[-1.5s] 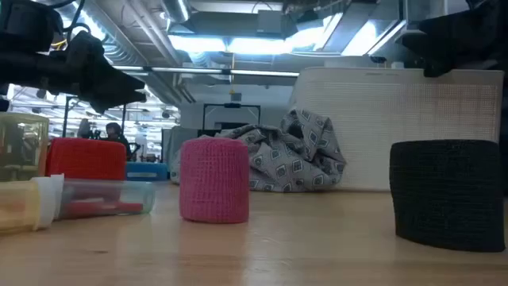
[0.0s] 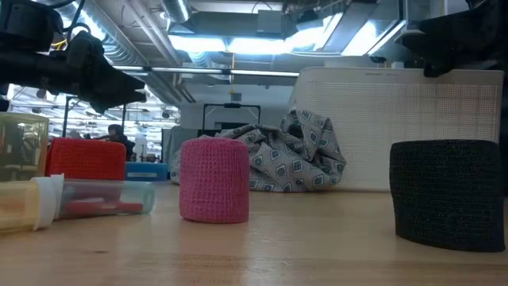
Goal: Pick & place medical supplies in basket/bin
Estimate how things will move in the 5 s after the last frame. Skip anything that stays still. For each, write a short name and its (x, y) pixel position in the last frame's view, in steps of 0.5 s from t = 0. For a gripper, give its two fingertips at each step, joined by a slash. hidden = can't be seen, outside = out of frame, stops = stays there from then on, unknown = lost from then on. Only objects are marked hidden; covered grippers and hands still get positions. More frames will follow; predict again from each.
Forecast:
robot's left gripper: (144, 102)/(144, 93) (144, 102)/(144, 93) (144, 96)/(146, 92) (141, 94)/(146, 91) (139, 73)/(146, 68) (146, 84)/(149, 74) (158, 85)/(155, 74) (199, 72)/(190, 64) (154, 61)/(116, 30) (98, 91)/(27, 54) (78, 125)/outside
robot's right gripper: (420, 25)/(403, 38) (420, 25)/(403, 38) (421, 20)/(404, 34) (415, 24)/(401, 38) (418, 22)/(402, 35) (409, 29)/(398, 41) (402, 37)/(395, 46) (398, 43)/(394, 52) stops

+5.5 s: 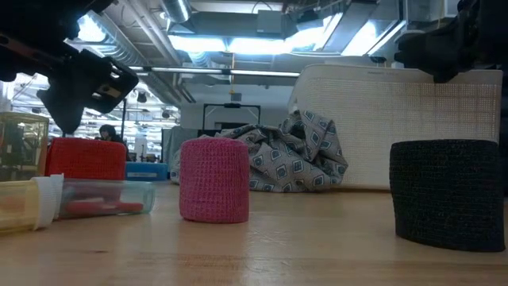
translucent yellow pill bottle: (17, 163) (17, 163) (10, 160) (7, 105) hidden hidden hidden hidden hidden hidden hidden
red bandage roll: (84, 172) (84, 172) (84, 172) (84, 172) (84, 172) (84, 172) (84, 172) (84, 172) (84, 172) (84, 172) (56, 173)
robot's left gripper: (71, 124)/outside (56, 141)/outside (37, 146)/outside (29, 105)/outside outside outside outside (39, 50)/outside (152, 84)/(140, 64) (171, 162)/(162, 150) (128, 185)/(110, 173)

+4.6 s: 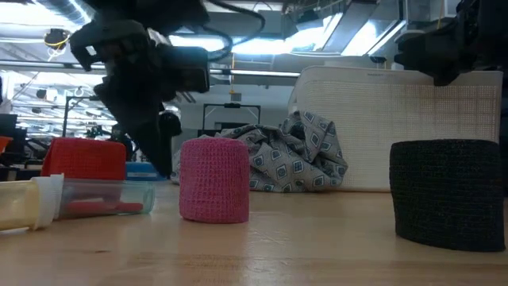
green pill bottle with red pills: (100, 198) (100, 198) (100, 198) (100, 198) (100, 198) (100, 198) (95, 197) (82, 196) (83, 197) (89, 162) (127, 52)
red bandage roll: (84, 172) (49, 173) (13, 174) (6, 174) stops
pink bandage roll: (214, 180) (214, 180) (214, 180) (214, 180) (221, 179) (230, 179) stops
robot's left gripper: (167, 171)/(156, 158) (103, 191)/(81, 179) (154, 164)/(146, 152) (161, 154)/(164, 142) (159, 165)/(166, 158) (165, 167)/(173, 165) (143, 169)/(150, 168) (126, 204)/(132, 211) (126, 205)/(129, 210) (136, 183)/(137, 185) (160, 23)/(161, 12)

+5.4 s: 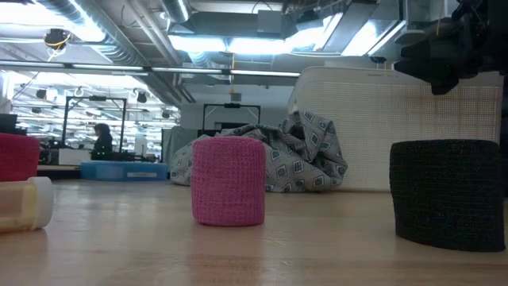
robot's left gripper: outside outside outside outside (88, 10)/(89, 3) (126, 75)/(121, 55) (43, 100)/(28, 82) outside outside outside outside

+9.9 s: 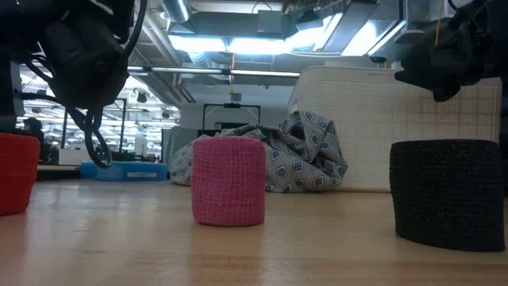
black bandage roll: (447, 195) (447, 195) (447, 195) (447, 195) (447, 195) (447, 195) (447, 195) (447, 195) (447, 195) (441, 189) (424, 162)
robot's left gripper: outside outside outside (186, 74)/(185, 67) (182, 60)/(178, 55) (192, 58)/(191, 58) (192, 65)/(192, 72) (176, 42)/(176, 48) (166, 34)/(166, 38) stops
robot's right gripper: (400, 63)/(394, 75) (400, 63)/(394, 75) (400, 64)/(394, 75) (401, 68)/(395, 79) (401, 68)/(395, 79) outside/(406, 16) (372, 13)/(354, 37) (450, 76)/(411, 112) (422, 100)/(395, 131) (425, 177)/(402, 190) (399, 187)/(398, 188)

